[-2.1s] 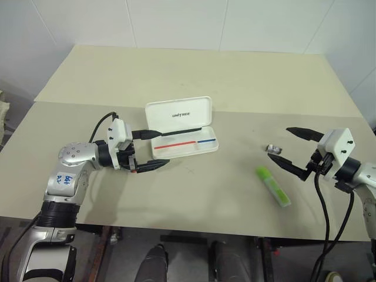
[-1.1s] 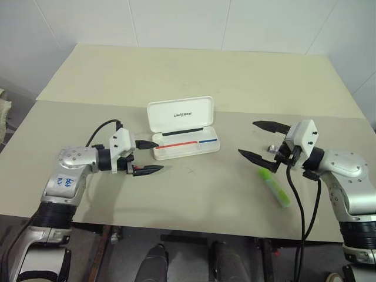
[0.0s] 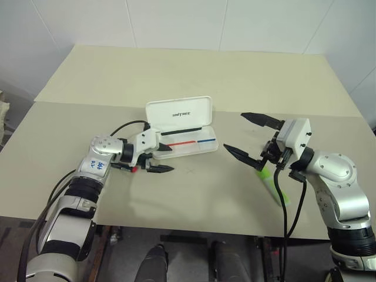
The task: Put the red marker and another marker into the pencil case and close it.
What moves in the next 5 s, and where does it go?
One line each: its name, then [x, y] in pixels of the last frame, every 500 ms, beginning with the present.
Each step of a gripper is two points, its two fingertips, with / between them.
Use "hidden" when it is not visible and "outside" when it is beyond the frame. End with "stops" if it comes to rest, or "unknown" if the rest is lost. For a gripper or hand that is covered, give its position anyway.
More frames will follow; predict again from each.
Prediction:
white pencil case: [182, 128] [183, 130] [192, 149] [193, 154] stops
red and black marker: [115, 164] [115, 164] hidden hidden hidden hidden hidden [115, 164] [115, 164] [115, 164] [123, 161]
left gripper: [173, 150]/[175, 169] [173, 155]/[175, 160] [177, 175]/[178, 180] [177, 180]/[178, 185] [177, 178]/[176, 194] [158, 168]/[157, 187] [137, 158]/[136, 181] [116, 147]/[115, 175] [115, 151]/[113, 174] [119, 161]/[118, 173] [126, 157]/[127, 164]
right gripper: [240, 114]/[223, 144] [240, 111]/[223, 142] [238, 112]/[222, 143] [239, 116]/[223, 146] [236, 113]/[221, 144] [232, 116]/[217, 146] [229, 117]/[215, 146] [227, 118]/[213, 147] [234, 115]/[218, 144] stops

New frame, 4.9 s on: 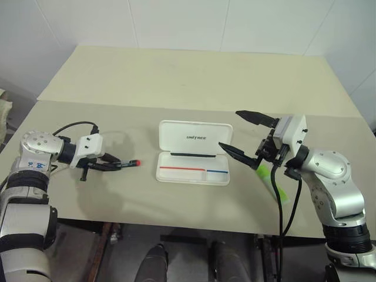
red and black marker: [118, 164] [144, 160] [170, 158] [191, 156] stops
green highlighter: [272, 185] [272, 185] [272, 185] [272, 185] [272, 185] [272, 185] [272, 185] [272, 185] [271, 180] [263, 165] [222, 158]
left gripper: [121, 162]/[122, 169] [147, 156]/[147, 163] [172, 155]/[173, 162] [193, 153]/[193, 160] [196, 152]/[195, 166] [195, 151]/[195, 171] [180, 147]/[180, 176] [155, 139]/[158, 169] [140, 138]/[143, 167] [140, 137]/[143, 166] [135, 141]/[138, 171]
right gripper: [236, 112]/[219, 142] [236, 116]/[219, 145] [238, 120]/[221, 149] [241, 123]/[224, 152] [242, 122]/[224, 150] [247, 124]/[228, 151] [269, 142]/[247, 162] [291, 176]/[270, 189] [288, 184]/[273, 193] [278, 170]/[269, 178] [235, 158]/[231, 169]

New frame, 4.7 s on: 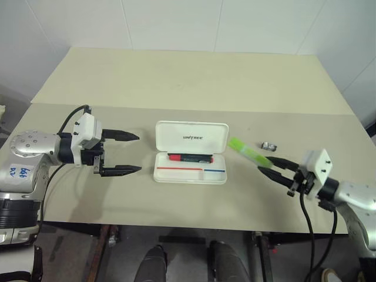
green highlighter: [251, 153] [203, 160] [178, 170] [174, 176] [174, 176] [175, 175] [175, 172] [173, 169] [174, 169] [176, 170] [178, 172]
left gripper: [140, 139]/[142, 168] [132, 143]/[135, 172] [128, 144]/[132, 174] [128, 144]/[133, 173] [130, 143]/[135, 172] [132, 142]/[136, 171] [133, 142]/[138, 171] stops
right gripper: [264, 157]/[257, 167] [216, 158]/[213, 170] [191, 166]/[189, 178] [187, 170]/[185, 182] [187, 170]/[185, 182] [188, 169]/[187, 181] [188, 166]/[187, 178] [187, 164]/[185, 176] [187, 165]/[186, 176] [189, 166]/[188, 177] [191, 158]/[189, 177]

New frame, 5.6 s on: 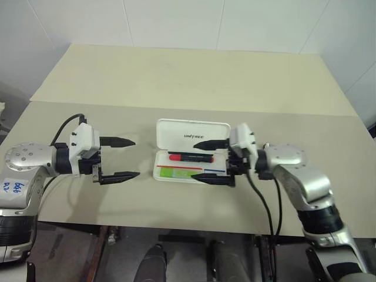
small gray wrapped eraser: [269, 147] [269, 147] [269, 147] [264, 147] [235, 157] [213, 168] [211, 174] stops
left gripper: [136, 144]/[140, 173] [144, 142]/[148, 171] [147, 140]/[152, 169] [148, 138]/[153, 167] [149, 138]/[154, 168] [149, 139]/[154, 169] [149, 139]/[154, 168] [147, 139]/[152, 168] [141, 139]/[146, 165] [138, 136]/[140, 146] [143, 127]/[143, 130]
right gripper: [193, 146]/[190, 176] [247, 139]/[236, 160] [269, 139]/[256, 155] [266, 144]/[258, 154] [236, 154]/[232, 161] [214, 165]/[212, 173] [210, 166]/[210, 180] [214, 152]/[213, 176] [233, 134]/[227, 163] [249, 131]/[240, 160] [256, 128]/[245, 156]

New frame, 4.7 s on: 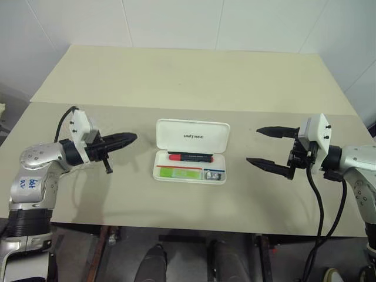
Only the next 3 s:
white pencil case: [190, 152] [190, 152] [192, 153] [191, 166] stops
left gripper: [137, 135]/[137, 138] [147, 122]/[147, 125] [160, 122]/[160, 126] [170, 153]/[170, 156] [177, 167]/[178, 170] [179, 163]/[180, 165] [142, 129]/[149, 152]
right gripper: [256, 130]/[246, 159] [256, 126]/[244, 155] [255, 125]/[243, 153] [253, 126]/[240, 153] [251, 128]/[238, 156] [250, 130]/[237, 157] [269, 123]/[255, 152]

